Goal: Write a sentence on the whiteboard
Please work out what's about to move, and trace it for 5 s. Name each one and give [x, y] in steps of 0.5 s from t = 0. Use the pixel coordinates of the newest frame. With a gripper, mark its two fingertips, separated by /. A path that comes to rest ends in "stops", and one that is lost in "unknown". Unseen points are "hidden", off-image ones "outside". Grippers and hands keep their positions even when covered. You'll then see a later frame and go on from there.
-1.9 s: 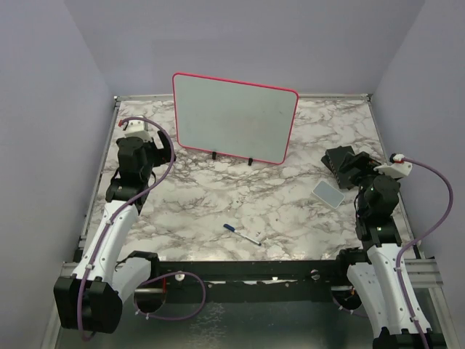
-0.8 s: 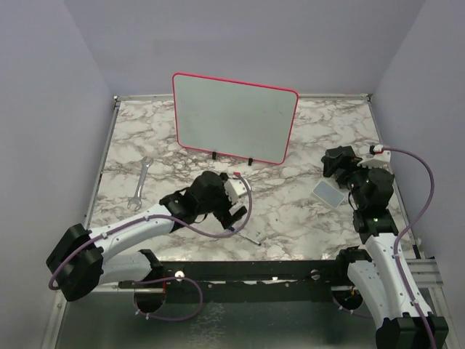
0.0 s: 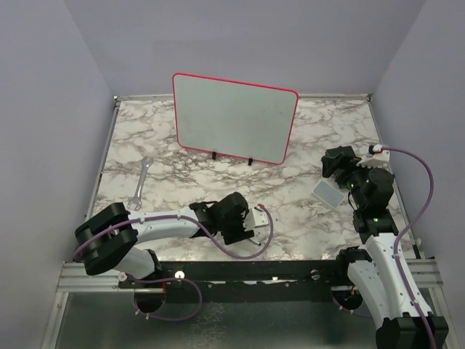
white marker pen: [244, 236] [246, 228] [251, 222] [251, 222] [251, 222] [253, 223] [254, 228] [254, 228] hidden [250, 203] [252, 190]
robot's left gripper: [238, 223]/[240, 238] [240, 222]/[241, 227] [248, 220]/[252, 224] [242, 211]/[251, 222] [236, 220]/[244, 229] [240, 227]/[247, 235] [240, 228]/[246, 234] [240, 230]/[246, 236] [241, 232]/[242, 232] [243, 221]/[243, 222] [242, 198]/[242, 198]
robot's right gripper: [325, 156]/[347, 161] [324, 157]/[347, 161] [325, 157]/[347, 161] [325, 157]/[347, 161] [325, 156]/[347, 161] [325, 156]/[347, 161] [326, 156]/[348, 160] [326, 156]/[348, 160] [326, 156]/[348, 160] [313, 159]/[333, 161] [292, 169]/[302, 170]

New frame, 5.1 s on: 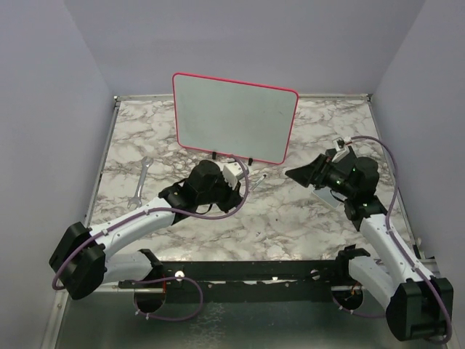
white marker pen: [253, 187] [259, 193] [260, 191] [261, 190] [263, 188] [262, 176] [265, 168] [264, 167] [265, 166] [259, 174] [258, 183]
blue marker cap: hidden [247, 203] [248, 203] [248, 202] [248, 198] [248, 182] [249, 173] [249, 172] [249, 171] [242, 176] [241, 183]
robot's left gripper: [243, 200]/[243, 200] [249, 204]/[249, 205] [249, 204]/[250, 205] [247, 199]/[253, 209] [244, 195]/[254, 209] [238, 177]/[249, 184] [243, 172]/[249, 171] [249, 170]/[249, 169] [249, 168]/[249, 167] [243, 174]/[243, 174] [242, 183]/[243, 184]
robot's right gripper: [287, 172]/[295, 172] [269, 178]/[274, 177] [260, 184]/[262, 184] [261, 182]/[262, 182] [265, 179]/[265, 179] [271, 165]/[271, 164] [274, 159]/[274, 158] [274, 157]/[274, 157] [274, 158]/[275, 155] [277, 165]/[284, 158] [271, 182]/[273, 175]

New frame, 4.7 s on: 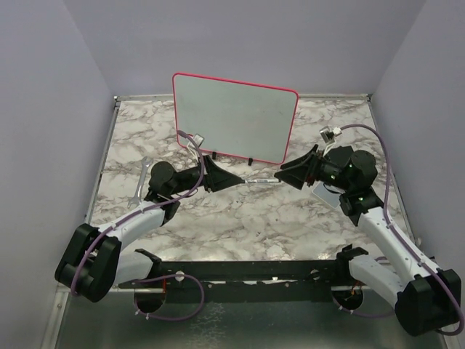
white marker pen: [259, 181] [258, 185] [258, 188] [258, 188] [259, 187] [267, 184] [282, 174] [287, 172] [285, 175] [271, 171] [244, 160]
blue marker cap: [241, 181] [241, 184] [241, 187] [241, 187] [239, 185] [229, 179] hidden hidden hidden [228, 217] [228, 217]
robot's left gripper: [242, 178]/[242, 179] [242, 183]/[242, 184] [242, 183]/[242, 184] [242, 182]/[242, 183] [241, 182]/[241, 183] [230, 175]/[230, 176] [229, 179]/[230, 180] [230, 207]/[232, 208] [229, 212]/[233, 214] [209, 190]/[229, 196] [168, 142]/[190, 139]
robot's right gripper: [276, 174]/[280, 167] [265, 190]/[266, 184] [261, 191]/[261, 187] [260, 188]/[260, 187] [260, 187]/[260, 187] [272, 186]/[272, 185] [291, 173]/[291, 173] [293, 174]/[294, 174] [287, 177]/[288, 176] [285, 176]/[286, 176] [247, 160]/[248, 160]

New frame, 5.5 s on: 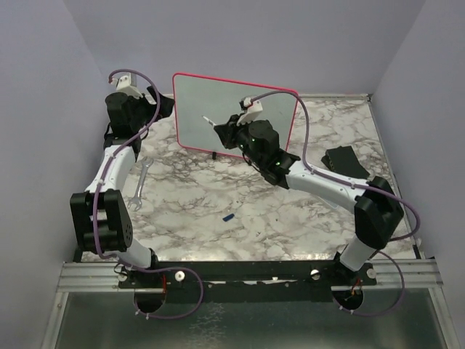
white marker pen: [215, 126] [201, 109] [199, 102] [198, 101] [197, 102] [196, 102] [195, 103] [196, 105] [196, 108] [195, 113] [194, 117]
robot's left gripper: [154, 104]/[172, 99] [161, 95]/[172, 94] [163, 97]/[172, 96] stops
robot's right gripper: [216, 126]/[218, 126] [200, 108]/[201, 108] [197, 101]/[199, 101] [196, 103]/[197, 103] [196, 101]/[197, 100] [195, 103]/[196, 103] [194, 104]/[195, 103] [194, 104]/[195, 104] [195, 109]/[197, 109] [194, 110]/[195, 110] [191, 111]/[193, 110]

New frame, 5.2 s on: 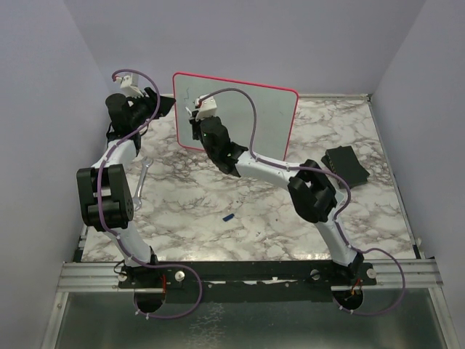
white marker pen: [194, 119] [219, 122] [244, 125] [257, 129] [259, 131] [258, 132] [258, 132] [257, 132] [257, 132] [260, 132] [266, 131]
red-framed whiteboard: [234, 117] [234, 117] [234, 117] [234, 117] [234, 117] [235, 116] [235, 116] [235, 116] [243, 119] stops
robot's left gripper: [165, 99]/[173, 98] [167, 102]/[174, 101] [202, 128]/[213, 128] [213, 158]/[224, 158] [212, 163]/[225, 163] [212, 158]/[225, 158] [208, 157]/[222, 156] [214, 154]/[228, 156] [230, 161]/[243, 164] [236, 168]/[250, 172] [229, 166]/[244, 171]
robot's right gripper: [192, 118]/[193, 117] [198, 117]/[199, 117] [241, 124]/[242, 124] [261, 133]/[262, 132] [262, 133]/[263, 133] [260, 134]/[262, 134] [260, 134]/[261, 134] [259, 134]/[261, 134] [259, 135]/[261, 135] [261, 135]/[262, 135] [270, 134]/[271, 134]

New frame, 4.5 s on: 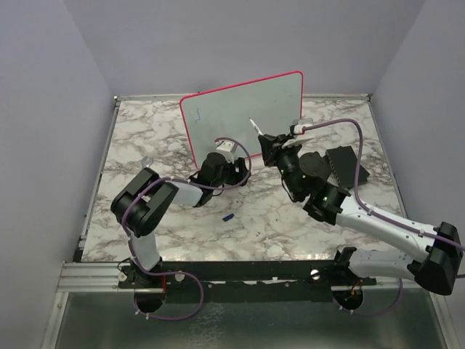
white marker pen: [260, 132] [266, 131] [271, 130] [260, 133] [243, 134] [225, 129] [217, 125] [212, 121] stops
robot's left gripper: [236, 169]/[250, 173] [226, 162]/[242, 167] [190, 119]/[207, 121] [174, 109]/[192, 109] [178, 115]/[194, 115] [176, 114]/[189, 115] [180, 114]/[188, 114] stops
robot's right gripper: [262, 134]/[263, 134] [270, 134]/[272, 133] [274, 132]/[275, 132] [262, 135]/[263, 134] [244, 134]/[245, 134] [227, 130]/[228, 129] [214, 122]/[215, 121] [212, 122]/[213, 121] stops

